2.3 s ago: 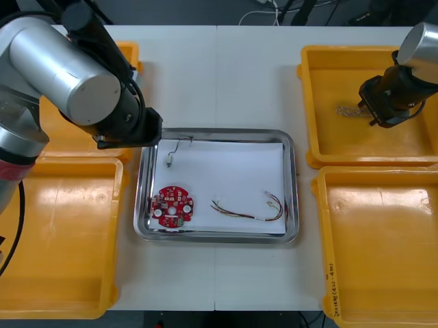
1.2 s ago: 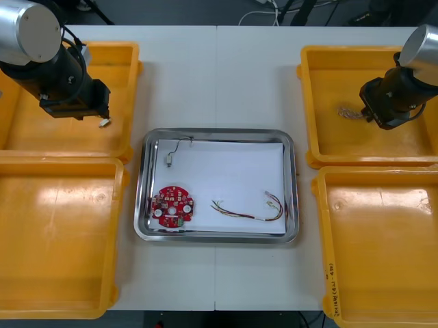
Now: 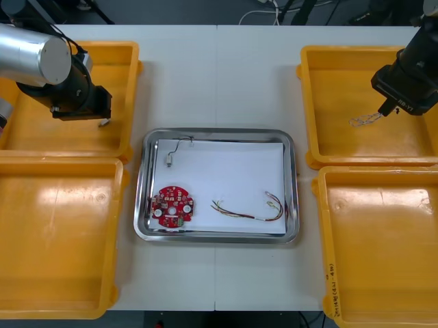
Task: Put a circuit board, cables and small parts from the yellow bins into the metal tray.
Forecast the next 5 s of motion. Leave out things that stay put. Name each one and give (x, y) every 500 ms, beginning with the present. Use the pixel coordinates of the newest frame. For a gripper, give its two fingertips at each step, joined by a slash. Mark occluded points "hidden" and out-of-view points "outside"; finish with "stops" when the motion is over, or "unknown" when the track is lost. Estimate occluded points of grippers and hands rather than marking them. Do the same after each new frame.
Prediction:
twisted blue and white cable: (376, 116) (387, 98) (387, 74) (347, 83) (302, 115) (283, 129) (271, 138) (259, 148) (249, 163) (247, 167) (248, 167)
small silver motor with wires: (101, 121) (101, 121) (101, 121) hidden hidden hidden hidden hidden (71, 119) (69, 115) (73, 112)
robot's left gripper: (108, 115)/(88, 117) (111, 119)/(92, 120) (113, 117)/(94, 118) (114, 117)/(94, 118) (113, 122)/(94, 123) (111, 122)/(106, 122) (111, 122)/(106, 122) (99, 122)/(94, 122) (83, 118)/(79, 119) (81, 115)/(75, 115) (85, 111)/(79, 111)
robot's right gripper: (381, 114)/(381, 115) (395, 95)/(395, 95) (396, 63)/(396, 63) (351, 70)/(351, 70) (296, 101)/(296, 100) (276, 121)/(276, 121) (267, 138)/(267, 137) (257, 140)/(257, 140) (250, 157)/(250, 156) (249, 165)/(249, 159) (250, 174)/(251, 154)

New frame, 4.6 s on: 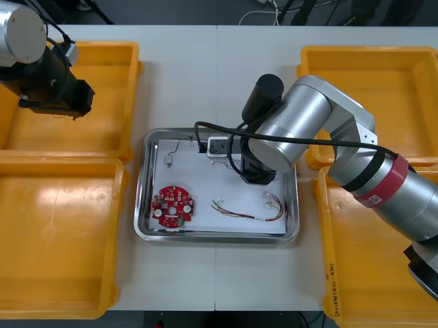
small silver motor with wires: (68, 113) (75, 111) (92, 113) (98, 112) (106, 116) hidden hidden hidden hidden hidden hidden
robot's left gripper: (81, 114)/(76, 114) (89, 112)/(83, 111) (107, 115)/(101, 114) (111, 113)/(106, 112) (124, 119)/(118, 118) (153, 126)/(147, 126) (173, 143)/(168, 143) (182, 145)/(177, 146) (179, 147)/(174, 148) (191, 147)/(170, 149) (192, 146)/(171, 150)
robot's right gripper: (248, 169)/(249, 155) (253, 176)/(254, 156) (276, 170)/(279, 149) (288, 135)/(296, 115) (338, 114)/(352, 98) (372, 107)/(392, 97) (398, 122)/(422, 117) (401, 149)/(427, 146) (410, 162)/(437, 164) (409, 175)/(435, 178) (408, 176)/(434, 179)

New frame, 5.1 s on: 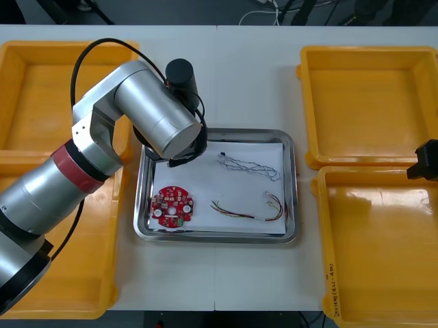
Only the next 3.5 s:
robot's left gripper: (192, 148)/(172, 151) (172, 134)/(149, 141) (130, 124)/(106, 128) (98, 124)/(73, 130) (60, 142)/(36, 143) (31, 162)/(6, 161) (12, 177)/outside (8, 178)/outside

